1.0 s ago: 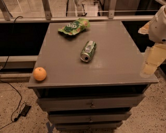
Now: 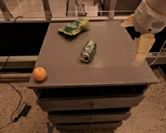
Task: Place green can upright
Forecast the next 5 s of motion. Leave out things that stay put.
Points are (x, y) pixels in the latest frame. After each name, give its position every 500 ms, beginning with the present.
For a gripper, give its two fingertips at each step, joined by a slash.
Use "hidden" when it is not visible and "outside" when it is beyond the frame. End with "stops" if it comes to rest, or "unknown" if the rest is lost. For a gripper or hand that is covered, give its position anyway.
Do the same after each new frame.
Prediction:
green soda can: (88, 51) (88, 51) (88, 51) (88, 51) (88, 51) (88, 51) (88, 51) (87, 50) (86, 50) (88, 46) (90, 41)
robot gripper: (121, 25)/(135, 65) (102, 20)/(124, 55) (86, 25)/(115, 53) (76, 33)/(109, 54) (71, 42)/(105, 59) (69, 46)/(102, 63) (67, 48)/(100, 63) (70, 51)/(95, 61) (74, 54)/(90, 59) (77, 50)/(91, 55) (77, 42)/(92, 49)

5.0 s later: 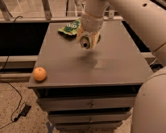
green soda can: (90, 41) (93, 37) (93, 40) (90, 41) (85, 40) (85, 40) (86, 39) (92, 42) (97, 47) (97, 48) (98, 50)
robot gripper: (77, 42)/(92, 49) (80, 34)/(90, 44) (83, 31)/(88, 43) (81, 29)/(84, 40) (79, 25)/(81, 34) (79, 25)/(81, 35) (80, 25)/(83, 38) (87, 28)/(89, 43) (92, 34)/(94, 48) (93, 36)/(94, 50) (94, 37)/(95, 51)

